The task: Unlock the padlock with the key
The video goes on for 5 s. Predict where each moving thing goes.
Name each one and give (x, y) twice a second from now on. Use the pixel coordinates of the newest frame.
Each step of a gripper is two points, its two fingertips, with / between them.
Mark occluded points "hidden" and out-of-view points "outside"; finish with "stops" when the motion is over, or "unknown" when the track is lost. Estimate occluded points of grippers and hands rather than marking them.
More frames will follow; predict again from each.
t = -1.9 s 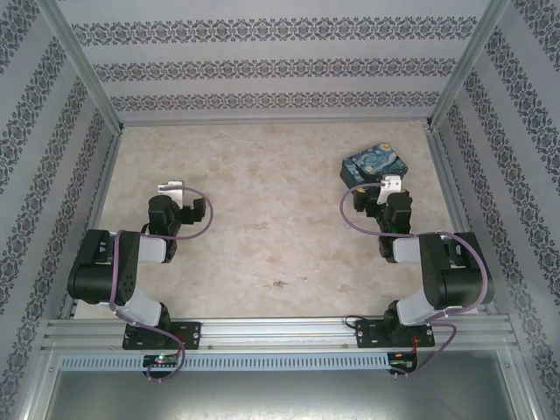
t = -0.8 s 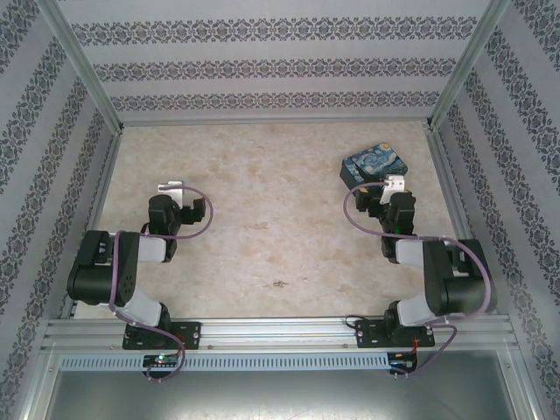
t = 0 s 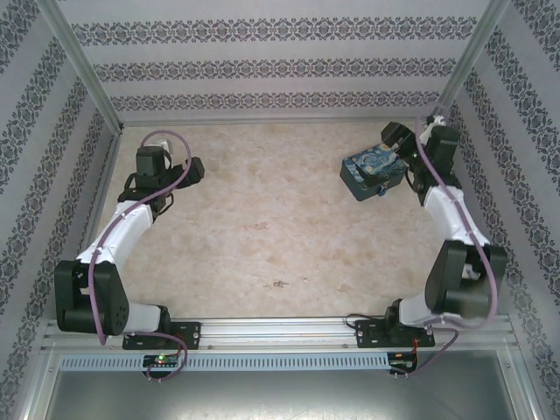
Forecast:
Starry Night tin box: (374, 171) (374, 171) (371, 172) (319, 191) (302, 199) (285, 207) (279, 211) stops
small blue padlock: (382, 191) (382, 191) (382, 191) (327, 211) (312, 218) (297, 225) (287, 232) (284, 235) stops
robot's left gripper: (168, 173)/(197, 165) (206, 179)/(233, 172) (225, 182)/(252, 176) (230, 180)/(256, 174) (229, 187)/(255, 181) (233, 217)/(257, 206) (244, 209)/(267, 197) (251, 200)/(273, 188) (248, 200)/(271, 190) (253, 205)/(276, 195) (255, 202)/(278, 192)
robot's right gripper: (389, 128)/(407, 142) (405, 139)/(414, 155) (386, 135)/(392, 149) (336, 160)/(344, 171) (309, 170)/(321, 181) (293, 183)/(306, 191) (290, 194)/(304, 202) (295, 203)/(310, 213) (299, 202)/(316, 212) (295, 208)/(311, 218) (295, 210)/(311, 220)

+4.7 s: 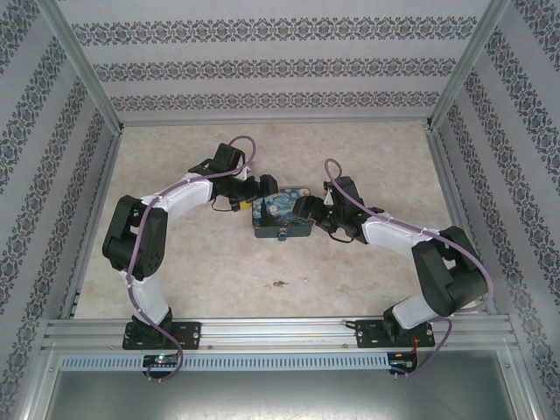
robot's left gripper: (254, 204)/(277, 194) (255, 202)/(278, 192) (244, 192)/(267, 183) (231, 198)/(255, 187) (226, 197)/(249, 185) (224, 200)/(247, 188) stops
robot's right gripper: (295, 209)/(311, 219) (295, 206)/(317, 219) (334, 188)/(350, 202) (288, 264)/(303, 262) (278, 278)/(290, 273) (279, 280)/(289, 275) (279, 274)/(292, 269) (283, 282)/(294, 278) (280, 289)/(290, 285) (278, 288)/(289, 283) (262, 280)/(274, 275)

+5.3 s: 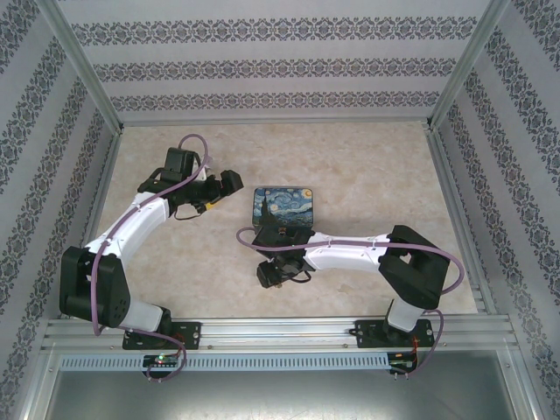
robot's right gripper: (266, 279)/(278, 274) (272, 277)/(279, 275) (275, 280)/(281, 277) (278, 278)/(279, 278) (287, 274)/(298, 271) (285, 275)/(298, 270) (290, 287)/(303, 283) (287, 288)/(300, 284) (273, 279)/(286, 275) (278, 272)/(294, 274) (278, 276)/(292, 281)

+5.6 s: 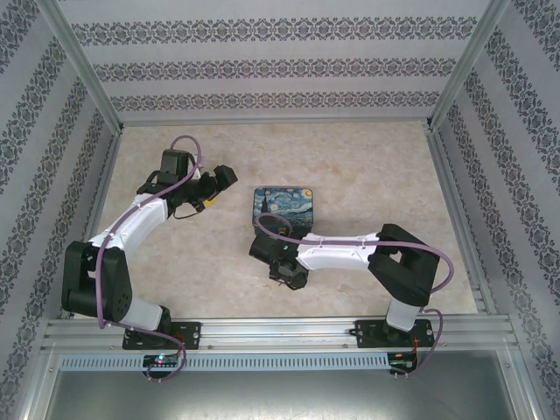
small metal key with ring: (282, 283) (282, 283) (280, 279) (287, 258) (298, 231) (301, 216) (302, 192) (297, 191) stops
robot's left gripper: (217, 197)/(236, 180) (218, 201)/(236, 183) (218, 201)/(236, 184) (221, 201)/(239, 184) (241, 200)/(257, 185) (259, 201)/(269, 183) (278, 194)/(284, 182) (288, 188)/(290, 181) (292, 190)/(294, 184) stops
robot's right gripper: (281, 275)/(294, 279) (283, 276)/(290, 279) (281, 277)/(282, 277) (286, 253)/(287, 253) (302, 223)/(302, 223) (305, 212)/(306, 212) (309, 195)/(309, 195) (303, 190)/(303, 190) stops

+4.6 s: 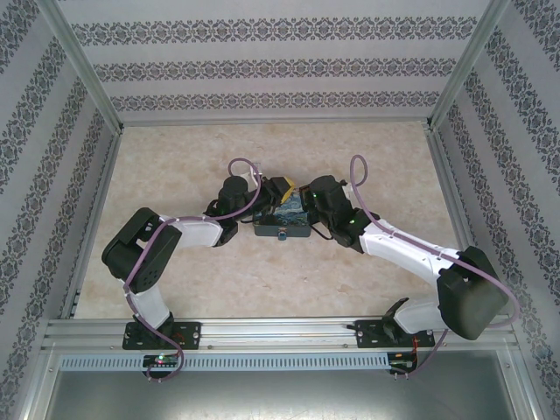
small metal key with ring: (295, 190) (295, 190) (295, 190) (302, 189) (304, 180) (304, 183) (305, 185) (304, 183) stops
robot's left gripper: (293, 187)/(294, 184) (294, 188)/(295, 184) (295, 187)/(295, 186) (303, 185)/(303, 185) (303, 175)/(303, 175) stops
robot's right gripper: (302, 190)/(303, 191) (302, 190)/(302, 191) (302, 190)/(302, 191) (336, 175)/(341, 194) (335, 173)/(345, 191) (317, 170)/(323, 182) (308, 174)/(311, 180) (306, 179)/(307, 183) (304, 182)/(305, 186) stops

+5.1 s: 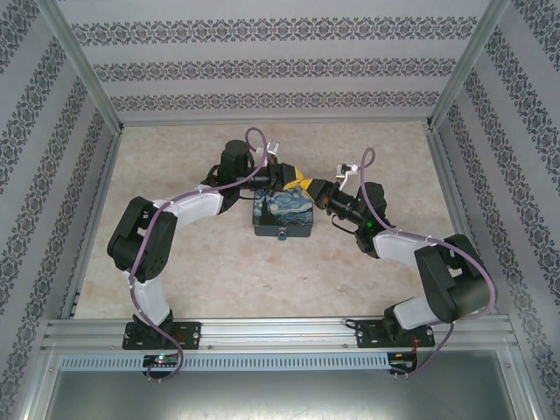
small metal key with ring: (301, 182) (301, 181) (313, 192) (318, 203) (318, 210) (320, 209) (316, 197) (306, 184) (303, 186) (300, 189) (299, 192)
robot's left gripper: (303, 178)/(303, 177) (286, 176)/(294, 164) (271, 230)/(287, 223) (275, 229)/(288, 221) (302, 203)/(308, 196) (303, 202)/(308, 195) (270, 234)/(283, 234) (267, 247)/(280, 249) (275, 239)/(286, 242) (282, 233)/(292, 237) (287, 233)/(297, 235)
robot's right gripper: (303, 183)/(303, 183) (307, 182)/(307, 183) (316, 193)/(316, 193) (321, 208)/(322, 208) (322, 210)/(322, 211) (323, 213)/(323, 213) (320, 194)/(320, 195) (307, 186)/(307, 187) (301, 189)/(301, 189) (302, 191)/(302, 191) (301, 193)/(301, 194)

